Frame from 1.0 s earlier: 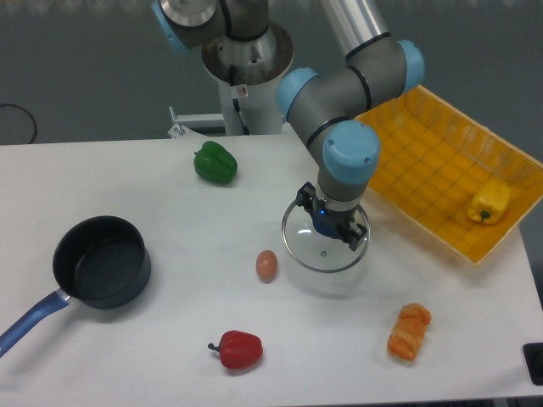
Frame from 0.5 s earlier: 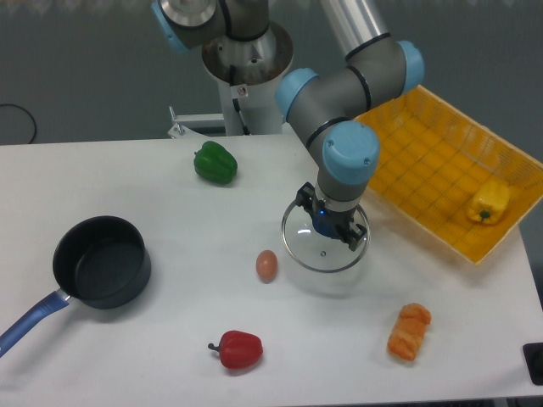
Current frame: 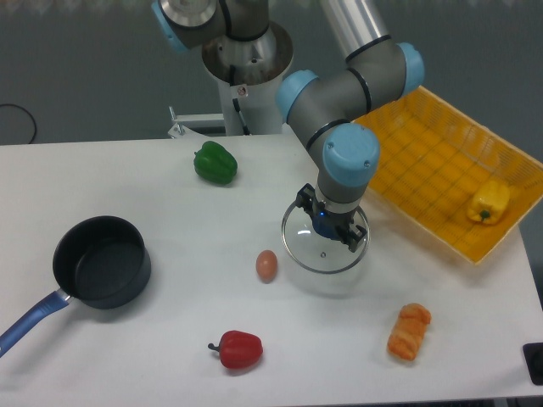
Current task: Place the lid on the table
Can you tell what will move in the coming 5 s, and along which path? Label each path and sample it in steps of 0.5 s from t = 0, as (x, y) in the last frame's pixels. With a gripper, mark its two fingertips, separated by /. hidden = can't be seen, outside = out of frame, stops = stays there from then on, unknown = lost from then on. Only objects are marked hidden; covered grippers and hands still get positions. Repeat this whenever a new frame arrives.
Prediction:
glass lid with blue knob: (326, 237) (325, 242) (328, 248) (332, 255) (334, 259) (335, 263) stops
gripper: (334, 239)/(317, 224) (335, 244)/(317, 229) (337, 250)/(320, 235) (341, 258)/(324, 243) (343, 262)/(326, 247) (343, 266)/(327, 250) (344, 269)/(328, 253) (344, 269)/(327, 254) (344, 270)/(327, 254) (346, 272)/(325, 251) (351, 273)/(320, 244)

